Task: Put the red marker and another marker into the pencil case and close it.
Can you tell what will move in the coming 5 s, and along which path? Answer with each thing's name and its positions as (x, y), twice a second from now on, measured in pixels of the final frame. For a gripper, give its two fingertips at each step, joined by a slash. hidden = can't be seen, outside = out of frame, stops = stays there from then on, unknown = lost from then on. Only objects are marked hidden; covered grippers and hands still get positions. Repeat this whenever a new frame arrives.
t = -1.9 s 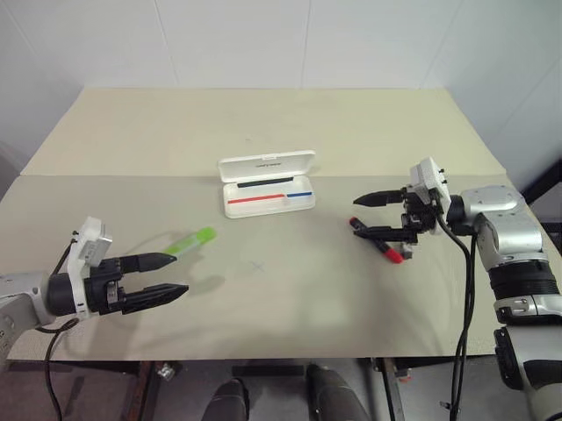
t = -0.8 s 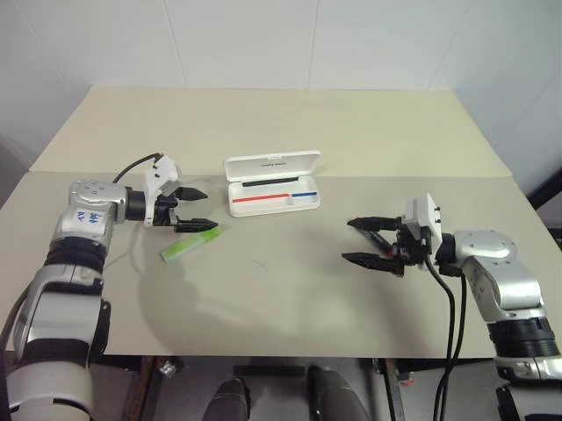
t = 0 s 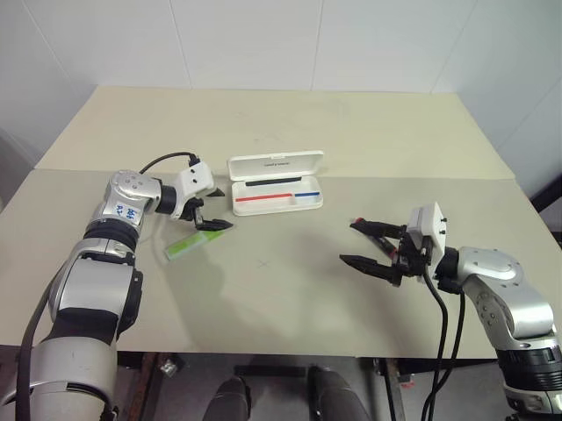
white pencil case: (277, 183) (277, 183) (277, 181) (275, 179) (276, 182) (267, 175) (278, 182) (292, 174) (308, 220) (300, 243) (299, 248)
left gripper: (225, 195)/(233, 225) (232, 182)/(241, 214) (236, 181)/(245, 211) (241, 194)/(250, 223) (245, 202)/(251, 219) (247, 204)/(250, 210) (251, 207)/(254, 212) (256, 203)/(258, 209) (268, 245)/(271, 251) (263, 269)/(265, 274) (268, 267)/(270, 282)
right gripper: (350, 225)/(339, 256) (350, 225)/(340, 255) (352, 229)/(341, 259) (353, 230)/(342, 260) (353, 229)/(342, 259) (353, 228)/(342, 258) (354, 223)/(343, 253) (374, 217)/(364, 246) (407, 212)/(395, 242) (406, 222)/(397, 252) (394, 224)/(386, 255)

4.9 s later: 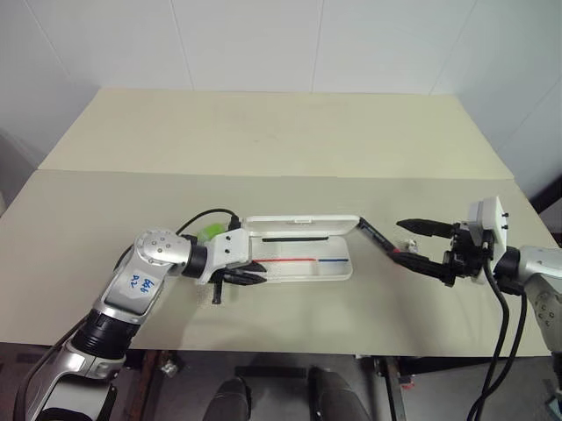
red and black marker: (381, 240) (381, 240) (381, 240) (378, 240) (373, 222) (369, 201) (364, 202) (312, 238) (290, 250) stops
left gripper: (266, 270)/(267, 280) (277, 256)/(280, 290) (266, 234)/(274, 278) (238, 213)/(248, 258) (222, 208)/(234, 254) (209, 208)/(223, 253) (194, 220)/(207, 263) (185, 235)/(197, 279) (180, 240)/(192, 285) (181, 238)/(193, 281) (181, 236)/(195, 278)
right gripper: (396, 223)/(388, 254) (386, 228)/(377, 257) (372, 221)/(359, 247) (367, 222)/(354, 241) (361, 206)/(350, 223) (353, 185)/(346, 201) (343, 187)/(339, 205) (296, 229)/(292, 242) (278, 243)/(276, 259) (284, 239)/(284, 267) (291, 235)/(292, 276)

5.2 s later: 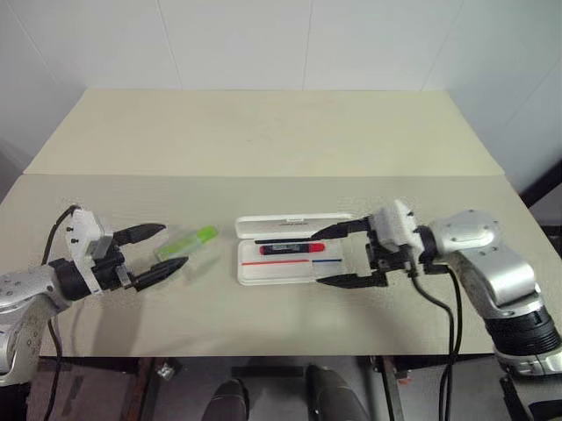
green highlighter: (189, 244) (189, 244) (190, 243) (194, 242) (195, 241) (198, 239) (216, 172) (284, 210) (296, 248) (291, 260) (284, 264)
left gripper: (166, 226)/(188, 258) (157, 222)/(176, 242) (181, 230)/(193, 255) (185, 230)/(194, 255) (187, 232)/(195, 249) (192, 234)/(198, 246) (206, 166)/(213, 185) (273, 200)/(277, 219) (287, 239)/(292, 256) (283, 252)/(287, 268) (279, 250)/(282, 272)
right gripper: (311, 237)/(316, 281) (323, 226)/(326, 268) (330, 227)/(331, 268) (345, 223)/(345, 264) (342, 219)/(342, 260) (344, 217)/(342, 256) (367, 216)/(364, 253) (372, 212)/(368, 249) (379, 218)/(374, 253) (385, 216)/(379, 252) (388, 218)/(381, 253)

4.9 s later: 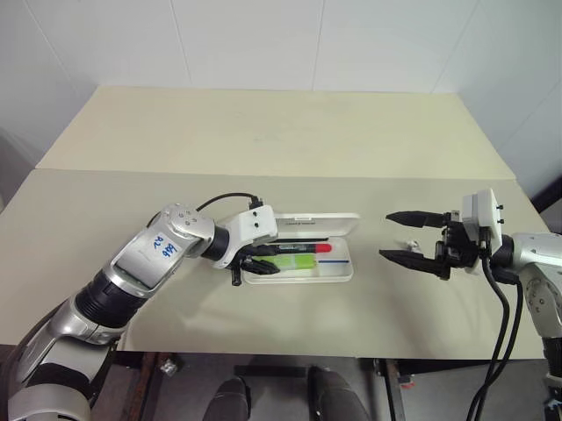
small grey and white eraser: (413, 248) (413, 248) (413, 248) (413, 248) (406, 238) (381, 246) (350, 258) (331, 268) stops
left gripper: (278, 252)/(280, 270) (285, 246)/(287, 280) (292, 239)/(294, 290) (251, 234)/(246, 283) (239, 231)/(235, 280) (228, 237)/(226, 286) (215, 245)/(215, 294) (205, 242)/(208, 289) (200, 216)/(207, 258) (208, 202)/(212, 225) (215, 188)/(216, 192)
right gripper: (385, 217)/(379, 253) (400, 223)/(389, 253) (414, 230)/(398, 254) (424, 241)/(403, 256) (413, 237)/(401, 244) (384, 241)/(379, 250) (352, 248)/(352, 262) (338, 246)/(340, 273) (356, 224)/(356, 258) (365, 211)/(363, 244) (374, 199)/(371, 231)

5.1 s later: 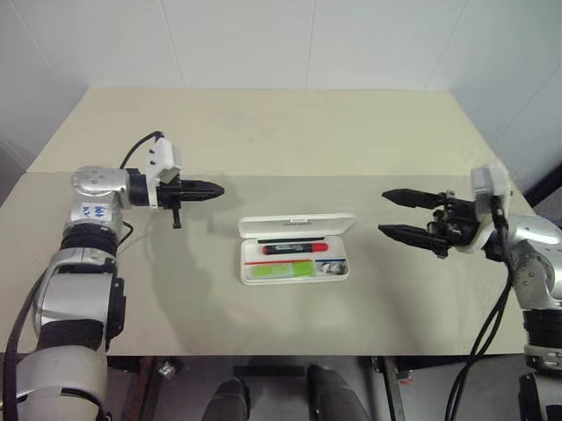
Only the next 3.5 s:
left gripper: (224, 189)/(224, 192) (252, 203)/(252, 207) (276, 221)/(276, 225) (282, 240)/(281, 245) (282, 257)/(280, 261) (274, 253)/(271, 264) (242, 239)/(241, 271) (222, 220)/(227, 269)
right gripper: (381, 194)/(378, 227) (397, 189)/(394, 223) (406, 187)/(402, 221) (403, 188)/(399, 222) (398, 191)/(394, 224) (393, 192)/(389, 225) (384, 188)/(380, 220) (377, 182)/(373, 211)

